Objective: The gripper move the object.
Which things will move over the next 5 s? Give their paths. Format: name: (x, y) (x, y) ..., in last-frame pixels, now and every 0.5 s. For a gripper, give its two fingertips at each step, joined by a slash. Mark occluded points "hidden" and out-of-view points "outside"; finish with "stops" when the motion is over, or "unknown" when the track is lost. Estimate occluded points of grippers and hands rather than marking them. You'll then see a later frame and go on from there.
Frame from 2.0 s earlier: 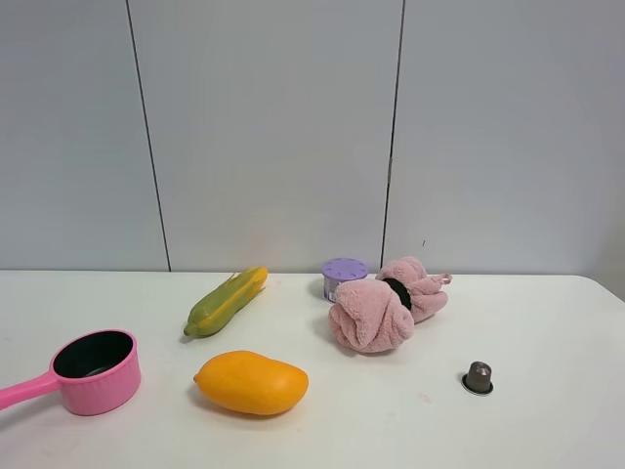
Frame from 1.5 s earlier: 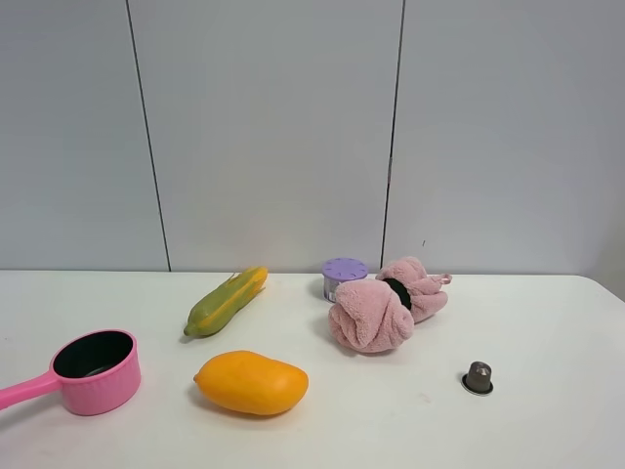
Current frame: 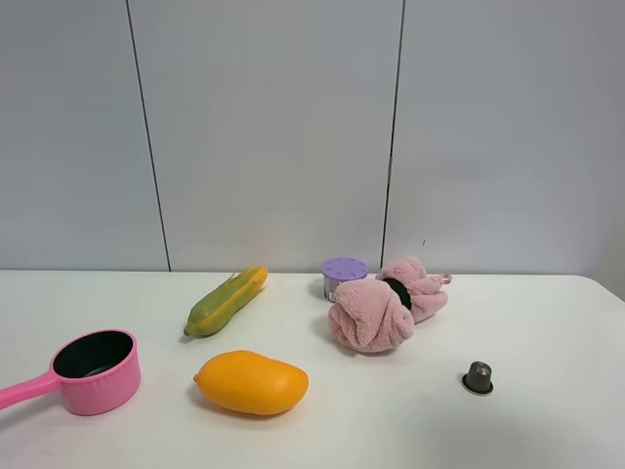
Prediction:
black robot gripper: outside outside (606, 190)/(623, 175) (547, 211)/(604, 196) (479, 273)/(544, 256) (462, 325)/(520, 304) (448, 365)/(503, 341) (450, 383)/(505, 357) (455, 382)/(510, 356) (458, 386)/(514, 361) (453, 385)/(510, 363)

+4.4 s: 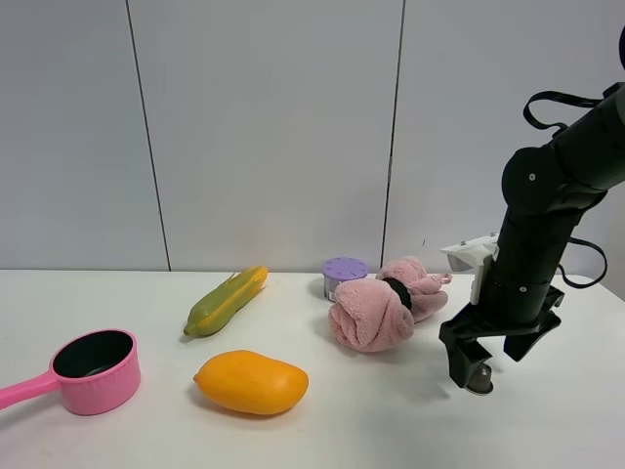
dark metallic coffee capsule: (478, 378) (478, 378) (478, 378) (478, 378) (478, 378) (478, 378) (478, 378) (478, 378) (478, 378) (478, 379) (492, 342)
black robot gripper: (460, 387)/(516, 361) (452, 383)/(509, 361) (455, 392)/(513, 371) (455, 390)/(514, 368) (454, 388)/(514, 367) (453, 387)/(514, 367) (460, 404)/(522, 383) (465, 408)/(519, 390) (464, 401)/(508, 387) (466, 395)/(498, 385) (484, 359)/(512, 352)

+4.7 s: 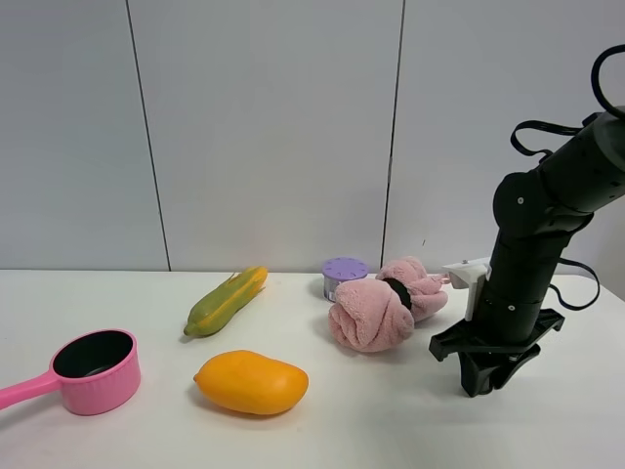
dark metallic coffee capsule: (478, 379) (503, 313) (528, 246) (456, 153) (319, 203) (275, 269) (270, 297) (267, 321) (268, 333) stops
black robot gripper: (471, 396)/(497, 388) (495, 330)/(523, 324) (520, 264)/(549, 260) (449, 170)/(476, 168) (312, 217)/(339, 210) (268, 283)/(295, 272) (264, 311)/(289, 299) (260, 335)/(284, 323) (261, 347)/(285, 335) (259, 346)/(287, 331) (249, 350)/(294, 325)

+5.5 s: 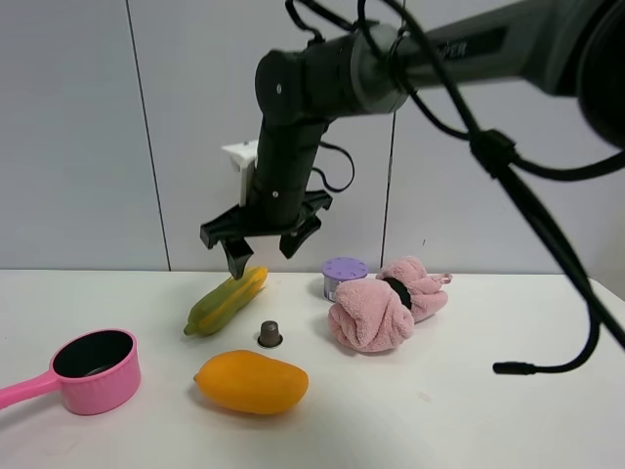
black robot gripper: (237, 278)/(288, 258) (229, 148)/(309, 134) (225, 78)/(309, 75) (220, 8)/(309, 15) outside outside outside outside outside outside outside

